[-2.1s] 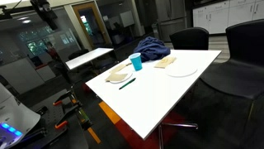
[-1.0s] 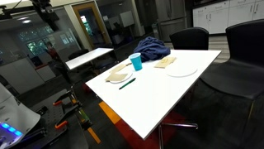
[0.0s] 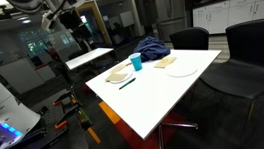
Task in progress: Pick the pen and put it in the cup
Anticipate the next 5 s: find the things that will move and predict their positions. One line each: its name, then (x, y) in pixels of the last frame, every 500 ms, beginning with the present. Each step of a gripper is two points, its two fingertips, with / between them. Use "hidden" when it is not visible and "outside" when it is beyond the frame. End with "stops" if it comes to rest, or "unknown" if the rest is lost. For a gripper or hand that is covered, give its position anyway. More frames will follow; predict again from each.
green pen: (127, 84) (127, 84) (127, 84) (127, 84) (127, 84) (127, 84) (127, 84) (128, 84) (130, 82) (131, 78) (134, 68)
gripper: (94, 48)/(87, 49) (104, 62)/(96, 60) (113, 68)/(105, 66) (124, 71)/(116, 68) (128, 75)/(121, 72) (132, 80)/(124, 76) (133, 82)/(126, 79) (133, 84)/(128, 82) (133, 84)/(132, 83) (134, 79)/(133, 78) (137, 67)/(136, 67)

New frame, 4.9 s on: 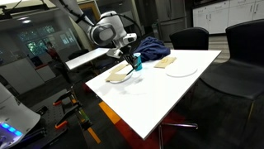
green pen: (134, 69) (133, 61) (131, 50) (128, 42) (130, 43) (131, 44) (132, 44) stops
gripper: (137, 69)/(135, 68) (137, 60)/(136, 60) (135, 50)/(134, 50) (133, 42)/(131, 42) (133, 42)/(131, 43) (134, 43)/(133, 43) (136, 43)/(134, 43) (136, 41)/(134, 41) (135, 40)/(133, 40) (134, 38)/(132, 38) (133, 37)/(131, 37)

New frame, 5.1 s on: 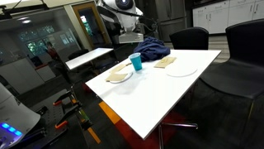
green pen: (132, 42) (133, 44) hidden hidden hidden hidden hidden hidden hidden (137, 61) (137, 61)
gripper: (133, 37)/(131, 37) (132, 37)/(130, 38) (130, 39)/(128, 39) (131, 43)/(129, 43) (132, 47)/(130, 47) (133, 51)/(132, 51) (135, 54)/(133, 55) (138, 54)/(131, 55) (141, 51)/(130, 53) (139, 44)/(128, 47) (135, 34)/(125, 38)

